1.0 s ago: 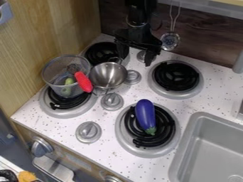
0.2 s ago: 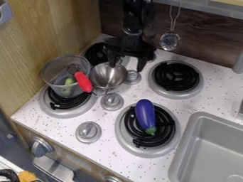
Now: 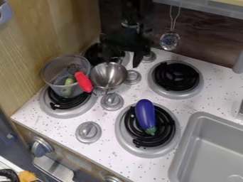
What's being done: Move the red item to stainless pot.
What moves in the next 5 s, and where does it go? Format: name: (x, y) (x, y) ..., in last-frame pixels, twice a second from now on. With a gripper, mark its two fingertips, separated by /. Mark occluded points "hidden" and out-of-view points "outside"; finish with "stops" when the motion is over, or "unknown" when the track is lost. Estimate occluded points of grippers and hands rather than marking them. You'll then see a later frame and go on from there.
red-handled metal utensil: (80, 78) (80, 78) (80, 78) (80, 78) (80, 78) (80, 78) (80, 78) (79, 79) (75, 79) (71, 74) (69, 68)
black robot gripper: (107, 63)/(135, 67) (83, 56)/(114, 57) (69, 64)/(99, 63) (66, 69)/(95, 66) (63, 73)/(90, 69) (61, 77)/(88, 72) (58, 80)/(85, 74) (59, 83)/(82, 77) (61, 84)/(75, 80) (63, 80)/(71, 78) (61, 72)/(69, 71)

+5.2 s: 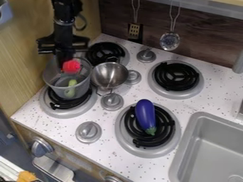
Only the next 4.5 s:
red-handled metal utensil: (69, 65) (88, 55) (108, 60) (111, 63) (108, 65) (105, 69) (104, 71) stops
black robot gripper: (61, 70)/(69, 68) (80, 57)/(88, 58) (100, 59)/(108, 60) (106, 61)/(115, 62) (104, 62)/(112, 64) (102, 63)/(113, 66) (99, 65)/(117, 69) (97, 66)/(121, 72) (111, 67)/(136, 72) (128, 73)/(154, 78)

